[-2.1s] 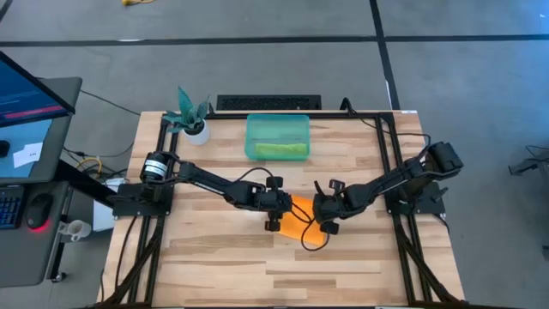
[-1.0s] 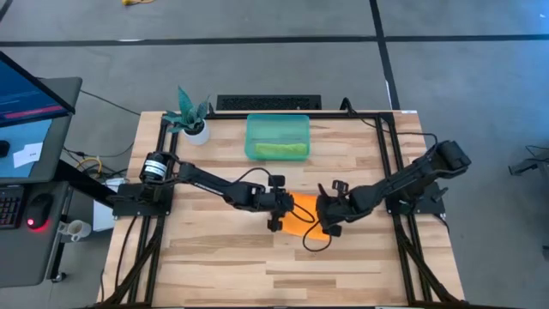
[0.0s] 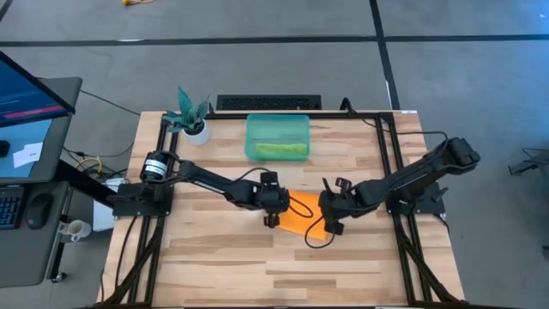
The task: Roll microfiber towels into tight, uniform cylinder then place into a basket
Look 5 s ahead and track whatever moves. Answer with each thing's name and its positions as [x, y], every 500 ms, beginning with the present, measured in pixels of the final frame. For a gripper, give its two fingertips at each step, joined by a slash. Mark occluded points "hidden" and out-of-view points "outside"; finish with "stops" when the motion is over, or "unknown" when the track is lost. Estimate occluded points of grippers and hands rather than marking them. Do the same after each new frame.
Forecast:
orange microfiber towel: [304, 215] [305, 214] [303, 213] [294, 209] [282, 203] [282, 208] [280, 215] [275, 223] [269, 232] stops
robot's left gripper: [281, 194]/[281, 201] [292, 217]/[291, 225] [292, 216]/[291, 223] [273, 209]/[271, 216] [295, 212]/[295, 220] [292, 221]/[292, 228] [285, 230]/[283, 237] [269, 248]/[266, 256] [262, 243]/[260, 250] [253, 242]/[251, 247] [248, 248]/[247, 252]
robot's right gripper: [326, 208]/[326, 206] [326, 198]/[327, 196] [332, 183]/[333, 182] [330, 186]/[331, 184] [330, 186]/[331, 184] [330, 186]/[331, 184] [330, 186]/[331, 184] [330, 186]/[330, 184] [311, 197]/[311, 195] [287, 201]/[287, 200] [273, 203]/[273, 203]

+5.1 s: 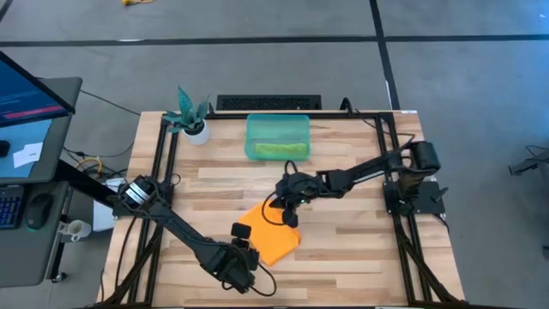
orange microfiber towel: [269, 233] [269, 232] [271, 229] [281, 221] [287, 217] stops
robot's left gripper: [248, 248]/[247, 252] [246, 246]/[246, 251] [246, 246]/[245, 250] [245, 245]/[244, 249] [245, 244]/[244, 249] [245, 244]/[244, 249] [245, 235]/[245, 241] [264, 237]/[263, 248] [271, 241]/[270, 252] [274, 237]/[273, 248] [277, 239]/[275, 249]
robot's right gripper: [270, 206]/[270, 206] [268, 210]/[268, 209] [273, 209]/[273, 209] [287, 200]/[287, 199] [299, 200]/[299, 199] [310, 197]/[310, 197] [324, 212]/[324, 212] [316, 231]/[316, 230] [307, 243]/[306, 238] [304, 249]/[301, 235] [304, 247]/[301, 233]

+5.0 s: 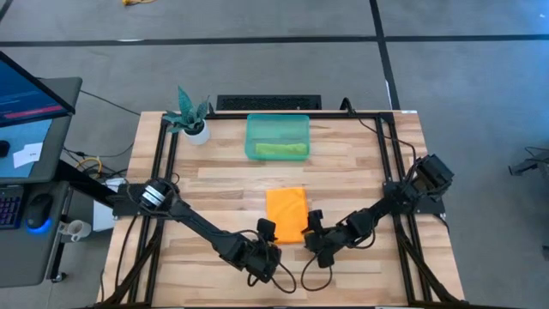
orange microfiber towel: [287, 215] [287, 215] [288, 217] [290, 220] [293, 227] [292, 229] [291, 226] [289, 221] [290, 219] stops
robot's left gripper: [277, 239]/[275, 249] [276, 235]/[274, 245] [276, 234]/[273, 243] [273, 240]/[273, 240] [270, 249]/[270, 249] [273, 257]/[273, 257] [273, 251]/[273, 252] [275, 250]/[275, 251] [269, 249]/[270, 255] [285, 261]/[283, 268] [288, 251]/[287, 256]
robot's right gripper: [304, 247]/[301, 233] [305, 247]/[302, 233] [305, 248]/[302, 233] [306, 246]/[306, 244] [309, 254]/[309, 254] [312, 257]/[312, 257] [307, 244]/[307, 243] [308, 233]/[308, 233] stops

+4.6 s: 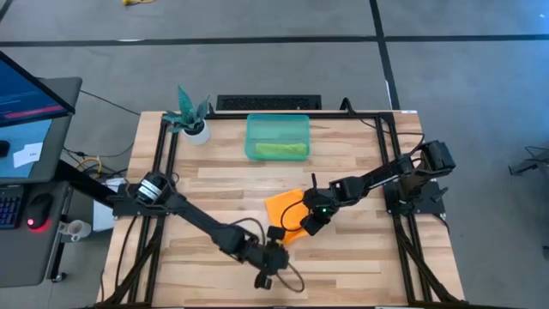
robot's left gripper: [287, 259]/[285, 266] [288, 250]/[287, 256] [289, 244]/[288, 249] [283, 230]/[283, 236] [280, 233]/[280, 238] stops
robot's right gripper: [308, 230]/[309, 230] [308, 230]/[308, 230] [309, 230]/[309, 230] [309, 230]/[309, 230] [308, 232]/[311, 229] [308, 232]/[313, 228] [313, 231]/[313, 223] [308, 251]/[307, 245] [306, 247]/[306, 246] [305, 236]/[305, 235] [304, 227]/[304, 226]

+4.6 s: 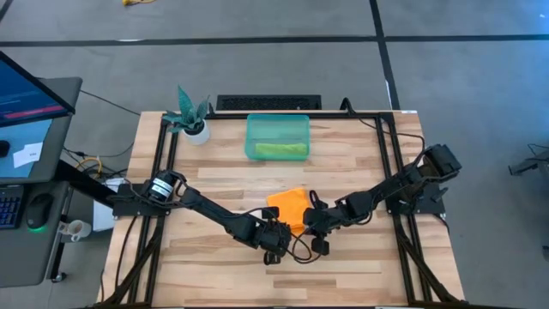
robot's left gripper: [279, 233]/[279, 239] [279, 233]/[279, 239] [274, 230]/[274, 236] [284, 238]/[283, 244] [285, 232]/[285, 232] [279, 228]/[279, 228] [276, 233]/[276, 233] stops
robot's right gripper: [304, 235]/[304, 234] [304, 227]/[304, 227] [305, 227]/[305, 227] [305, 227]/[305, 227] [306, 228]/[306, 227] [306, 229]/[306, 228] [305, 234]/[307, 228] [317, 225]/[318, 218] [321, 239]/[321, 230] [318, 237]/[317, 230] [316, 242]/[313, 232]

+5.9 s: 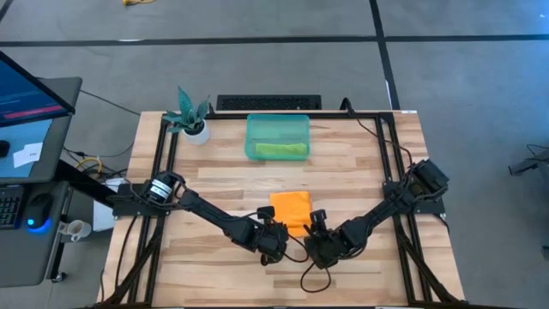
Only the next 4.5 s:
orange microfiber towel: [291, 215] [287, 212] [286, 211] [286, 211] [287, 210] [287, 210] [287, 210] [287, 217] [290, 230] [293, 244]
robot's left gripper: [275, 233]/[275, 233] [276, 233]/[276, 233] [271, 232]/[271, 232] [270, 233]/[270, 237] [271, 231]/[271, 241] [274, 230]/[274, 240] [272, 221]/[273, 231] [268, 231]/[269, 232] [269, 255]/[269, 255] [267, 267]/[267, 267]
robot's right gripper: [310, 239]/[308, 228] [307, 230]/[306, 226] [306, 227]/[306, 226] [306, 228]/[306, 226] [306, 228]/[306, 226] [306, 228]/[306, 226] [307, 229]/[307, 228] [309, 236]/[309, 235] [315, 264]/[315, 264] [317, 275]/[316, 275]

